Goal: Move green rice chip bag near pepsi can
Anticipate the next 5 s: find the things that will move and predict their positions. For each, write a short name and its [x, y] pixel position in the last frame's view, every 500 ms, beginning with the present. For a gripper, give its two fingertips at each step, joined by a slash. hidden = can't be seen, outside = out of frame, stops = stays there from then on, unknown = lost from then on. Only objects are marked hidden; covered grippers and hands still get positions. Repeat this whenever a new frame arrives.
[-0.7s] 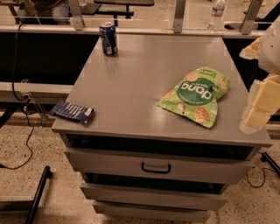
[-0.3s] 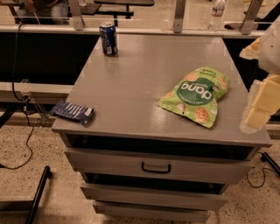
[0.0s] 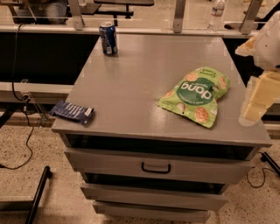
green rice chip bag: [197, 95] [197, 95] [197, 95] [197, 95] [194, 94] [191, 92] [188, 87] [180, 77] [172, 68] [162, 61] [146, 59]
robot gripper: [236, 52]/[245, 123] [223, 46]/[239, 109] [206, 52]/[230, 104] [191, 61]/[220, 107] [185, 71]/[211, 110] [182, 77]/[201, 106] [182, 75]/[191, 94] [175, 65]/[182, 84] [167, 56]/[173, 75] [157, 49]/[163, 69] [142, 48]/[148, 67]

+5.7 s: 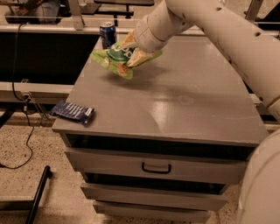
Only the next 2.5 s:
green rice chip bag: [125, 57] [120, 58] [119, 59] [120, 61] [119, 68] [119, 69]
robot gripper: [121, 48]/[129, 65] [116, 49]/[123, 66] [115, 51]/[122, 66] [115, 52]/[123, 68] [110, 46]/[126, 77] [121, 31]/[137, 82]

